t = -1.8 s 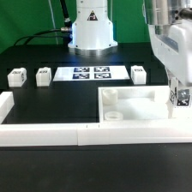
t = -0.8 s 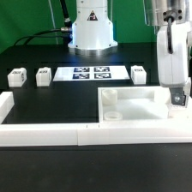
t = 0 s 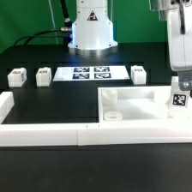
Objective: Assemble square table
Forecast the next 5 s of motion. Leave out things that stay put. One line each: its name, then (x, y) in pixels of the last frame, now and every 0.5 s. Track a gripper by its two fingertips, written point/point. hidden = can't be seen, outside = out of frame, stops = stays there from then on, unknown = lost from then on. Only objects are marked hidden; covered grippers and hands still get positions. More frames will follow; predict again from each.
gripper: (184, 76)/(186, 88) (184, 68)/(190, 78) (177, 65)/outside (167, 69)/outside (153, 67)/(185, 68) (151, 69)/(184, 67) (133, 72)/(158, 68) (131, 73)/(156, 69) (122, 70)/(148, 69) (123, 72)/(148, 72) (128, 74)/(153, 73)

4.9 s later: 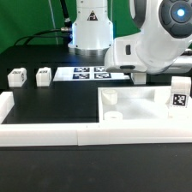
white table leg: (138, 75) (138, 71) (138, 68) (136, 55) (132, 41) (129, 46) (127, 55) (121, 59) (109, 80) (111, 86) (112, 91)
gripper: (129, 73)/(154, 73) (133, 74)/(148, 74) (134, 74)/(145, 74) (129, 42)/(141, 42) (126, 39)/(139, 38) (123, 34)/(138, 32) (118, 43)/(134, 42) (112, 43)/(128, 44) (100, 66)/(117, 66) (109, 79)/(126, 79) (110, 82)/(127, 83)

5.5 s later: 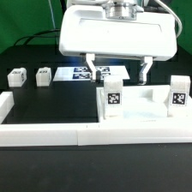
gripper: (100, 82)/(136, 84) (99, 82)/(136, 84) (90, 77)/(130, 74) (99, 90)/(140, 87) (106, 92)/(129, 91) (105, 94)/(122, 95) (103, 94)/(114, 99) (103, 94)/(114, 99) (103, 94)/(111, 98) (118, 93)/(112, 96) (114, 92)/(118, 99)

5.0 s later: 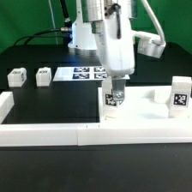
gripper: (114, 92)/(118, 99) (106, 92)/(135, 97) (108, 94)/(131, 97) (112, 94)/(121, 97) (116, 94)/(115, 99) (107, 91)/(126, 97) (96, 93)/(128, 95) (98, 94)/(125, 95) (103, 94)/(115, 96) (109, 92)/(108, 97) (112, 90)/(114, 98)

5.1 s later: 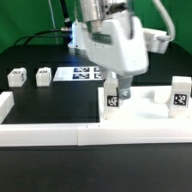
white table leg: (180, 96) (180, 96) (180, 96) (180, 96) (180, 96) (180, 96) (180, 96) (180, 96) (177, 96) (174, 96) (173, 96)
white table leg: (114, 98) (114, 98) (114, 98) (114, 98) (113, 98) (114, 98) (114, 98) (114, 98) (111, 98) (108, 97) (107, 96)
white square tabletop: (145, 107) (145, 107) (145, 107) (145, 107) (145, 107) (145, 107) (145, 107) (145, 107) (144, 106) (142, 105) (141, 105)
gripper: (111, 90)/(119, 97) (103, 91)/(129, 96) (100, 95)/(136, 94) (107, 95)/(123, 96) (112, 93)/(117, 98) (114, 93)/(116, 98) (105, 93)/(133, 98) (96, 95)/(135, 94) (104, 95)/(122, 96) (99, 93)/(113, 97) (96, 92)/(113, 97)

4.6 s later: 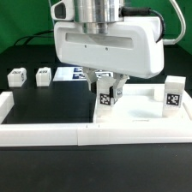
gripper: (98, 93)/(113, 97) (96, 93)/(113, 97) (98, 78)/(130, 82) (96, 79)/(129, 83) (97, 69)/(134, 69) (85, 70)/(122, 69) (86, 78)/(121, 78) (82, 102)/(115, 104) (85, 109)/(118, 111) (96, 110)/(105, 110) (96, 110)/(100, 110)

